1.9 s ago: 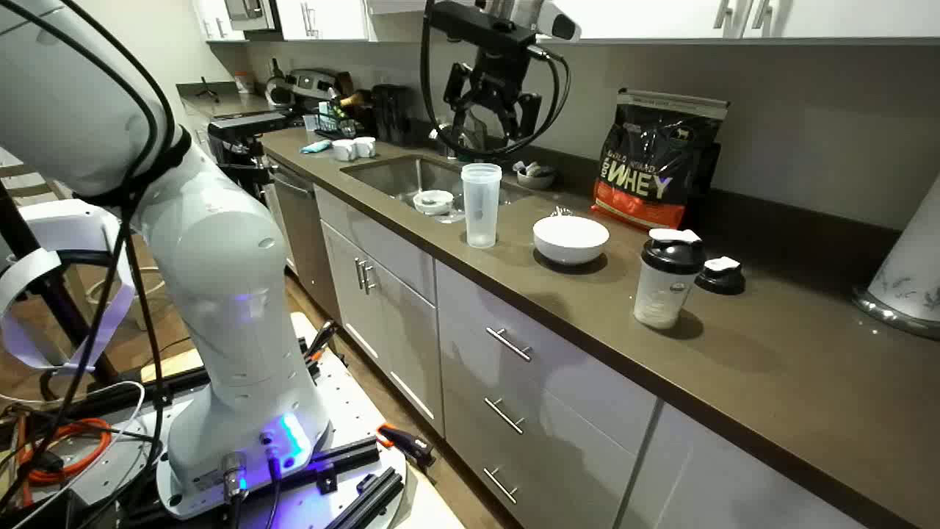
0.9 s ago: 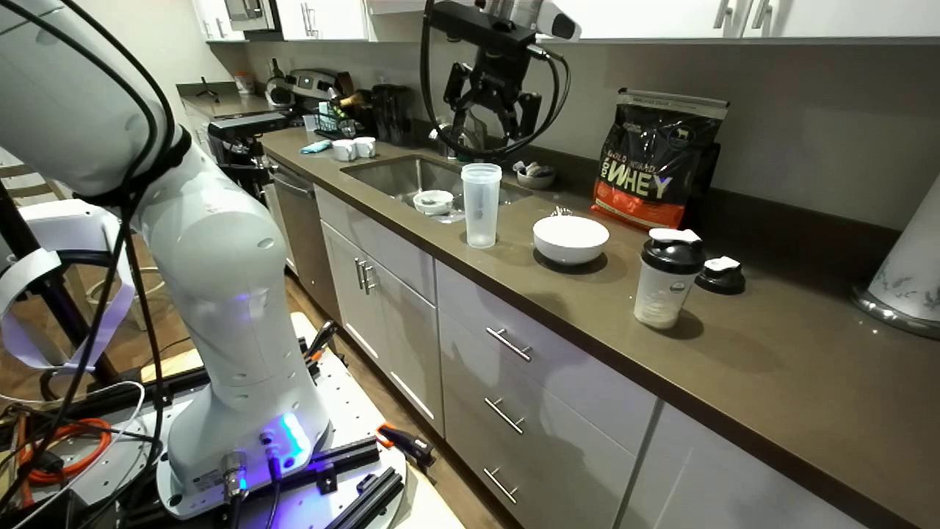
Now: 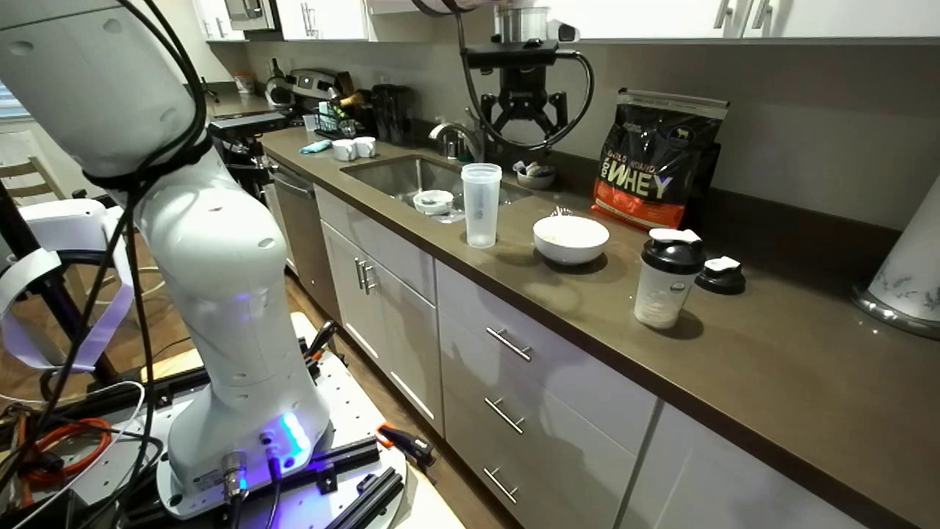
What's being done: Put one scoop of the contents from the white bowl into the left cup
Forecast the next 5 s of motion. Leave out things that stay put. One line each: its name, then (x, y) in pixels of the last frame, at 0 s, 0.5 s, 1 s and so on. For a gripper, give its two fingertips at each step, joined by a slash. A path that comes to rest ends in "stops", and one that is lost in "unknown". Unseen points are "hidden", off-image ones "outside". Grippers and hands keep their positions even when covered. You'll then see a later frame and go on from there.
gripper: (546, 157)/(501, 155) (571, 158)/(528, 163) (573, 170)/(533, 178) (579, 180)/(541, 191) (587, 189)/(550, 203) (594, 197)/(557, 211) (606, 203)/(568, 217) (603, 210)/(568, 222) (588, 222)/(572, 227) (588, 224)/(567, 230) (577, 227)/(562, 230)

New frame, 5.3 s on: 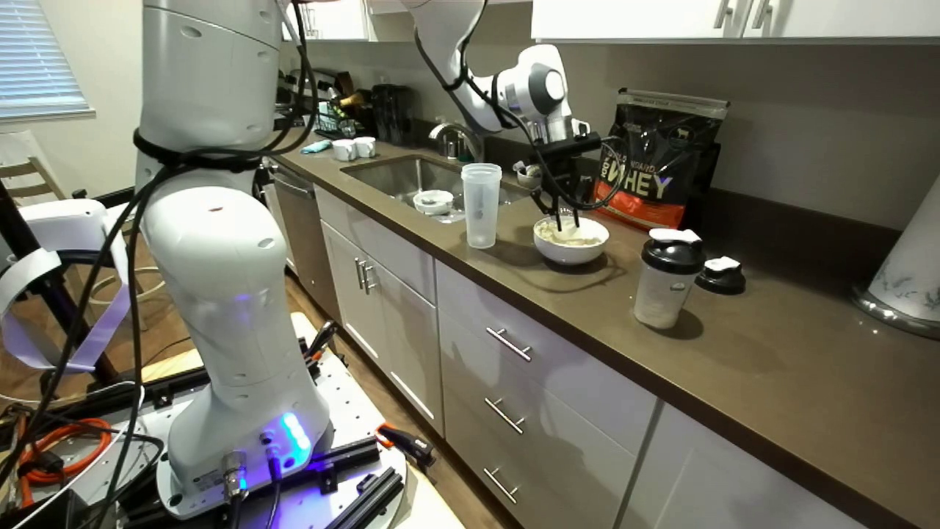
small translucent plastic scoop: (573, 237) (573, 237) (573, 236) (573, 235) (574, 232) (582, 222) (590, 217) (597, 216) (602, 216) (605, 217) (601, 224)
gripper: (578, 227)/(562, 230) (577, 234)/(563, 236) (579, 234)/(567, 237) (576, 234)/(574, 235) (577, 232)/(575, 232) (585, 219)/(582, 220) (597, 216)/(595, 217) (600, 219)/(598, 220) (608, 216)/(606, 217) (612, 216)/(610, 218) (608, 224)/(606, 225)

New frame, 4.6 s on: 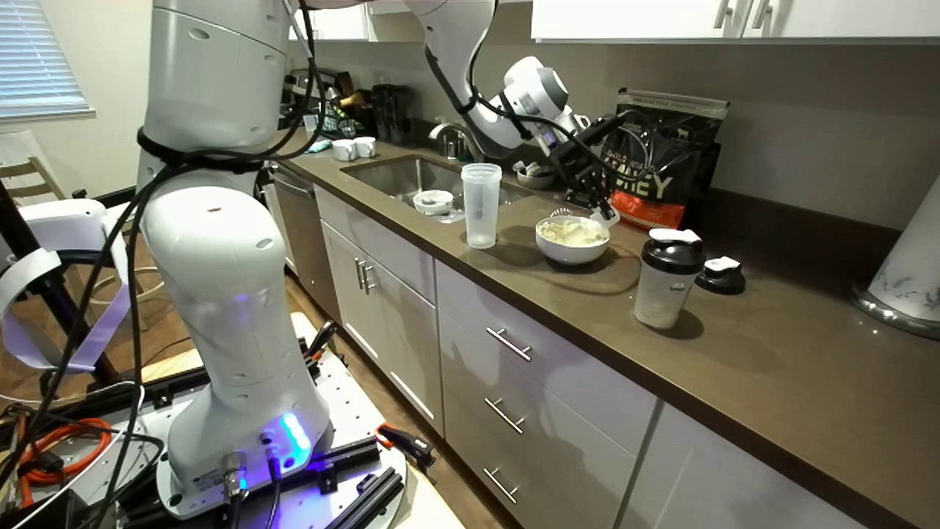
small translucent plastic scoop: (605, 217) (600, 226) (591, 231) (583, 236) (582, 235) (587, 223) (591, 217) (593, 218) (596, 221) (602, 225) (598, 233)
gripper: (612, 217)/(610, 218) (608, 225)/(606, 226) (605, 228)/(604, 230) (590, 236)/(588, 237) (589, 234)/(587, 235) (595, 222)/(593, 223) (601, 216)/(599, 217) (604, 216)/(603, 217) (604, 221)/(602, 222) (611, 223)/(610, 225) (607, 230)/(606, 232)

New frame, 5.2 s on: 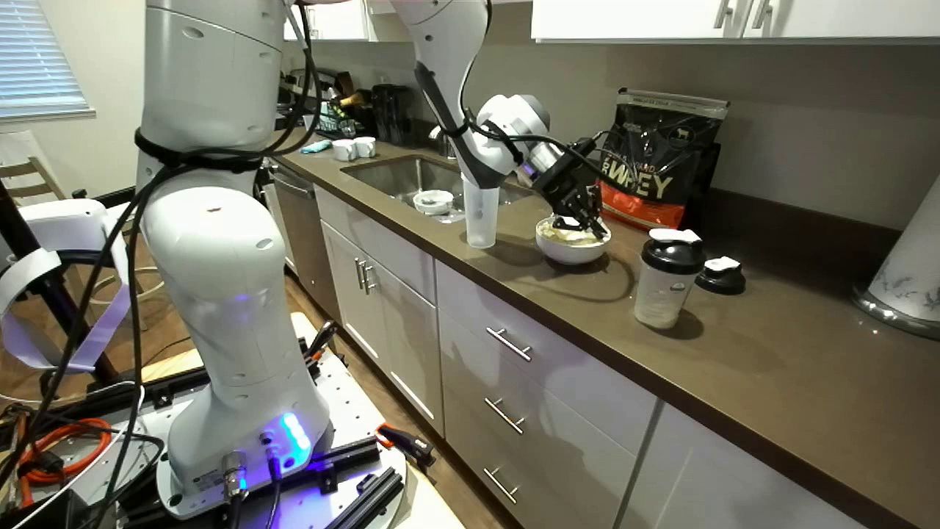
small translucent plastic scoop: (596, 237) (591, 241) (574, 242) (573, 242) (574, 240) (572, 240) (565, 240) (561, 238) (565, 240) (572, 241) (574, 241)
gripper: (605, 235)/(603, 237) (599, 241)/(597, 242) (581, 245)/(579, 246) (578, 245)/(576, 246) (584, 239)/(581, 240) (580, 239)/(578, 240) (570, 238)/(568, 239) (568, 238)/(565, 239) (570, 241)/(568, 242) stops

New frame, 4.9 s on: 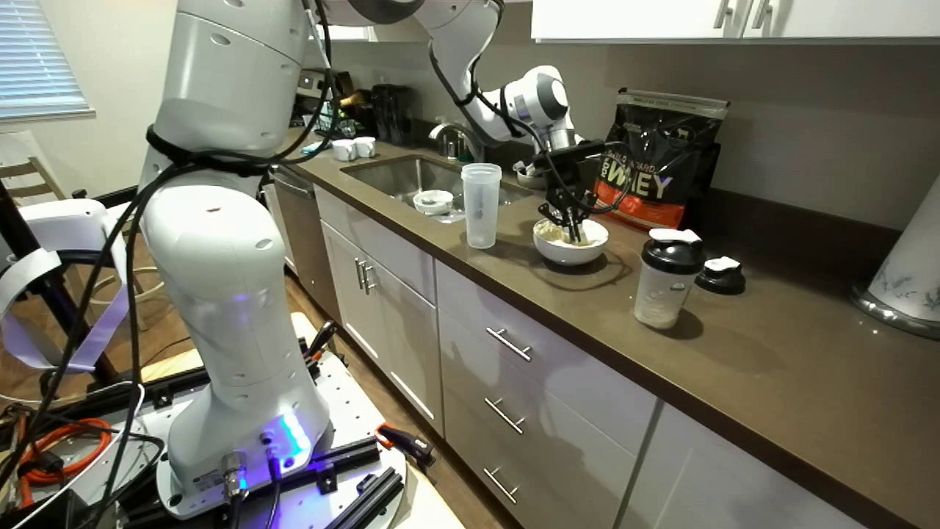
small translucent plastic scoop: (574, 241) (573, 241) (573, 241) (573, 237) (572, 231) (569, 223) (567, 215) (568, 204) (566, 192) (558, 177) (551, 162)
gripper: (579, 242)/(576, 243) (575, 242)/(572, 242) (577, 241)/(575, 241) (580, 236)/(578, 236) (573, 235)/(571, 235) (578, 226)/(576, 227) (569, 217)/(567, 217) (568, 210)/(566, 210) (568, 196)/(566, 195) (564, 183)/(562, 182) (556, 168)/(553, 167)

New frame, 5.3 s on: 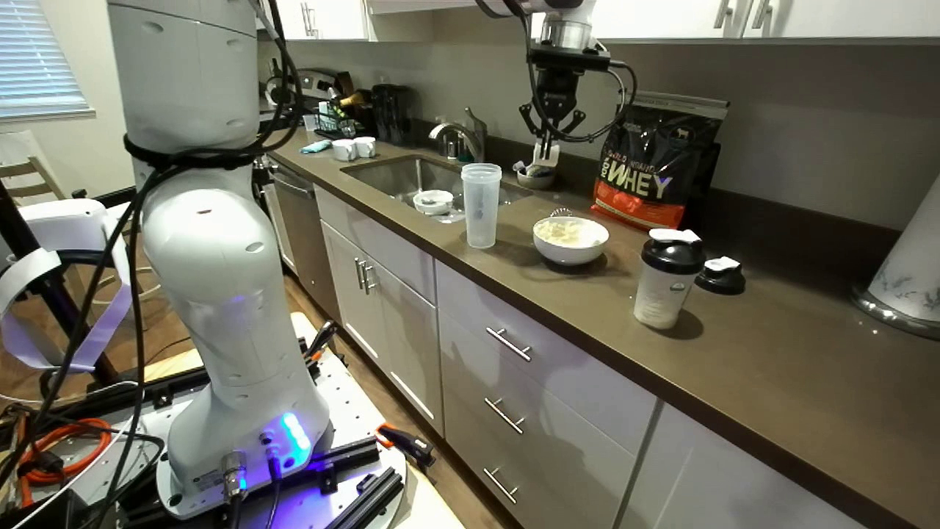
small translucent plastic scoop: (546, 154) (527, 142) (507, 141) (501, 143) (502, 147) (502, 147) (504, 150) (506, 152) (508, 151) (504, 151) (500, 150)
gripper: (547, 159)/(544, 159) (528, 147)/(526, 147) (508, 145)/(506, 145) (502, 148)/(500, 148) (504, 152)/(501, 152) (504, 152)/(502, 152) (505, 154)/(502, 154) (507, 159)/(504, 159) (511, 157)/(508, 158) (506, 155)/(503, 155) (502, 156)/(500, 156)

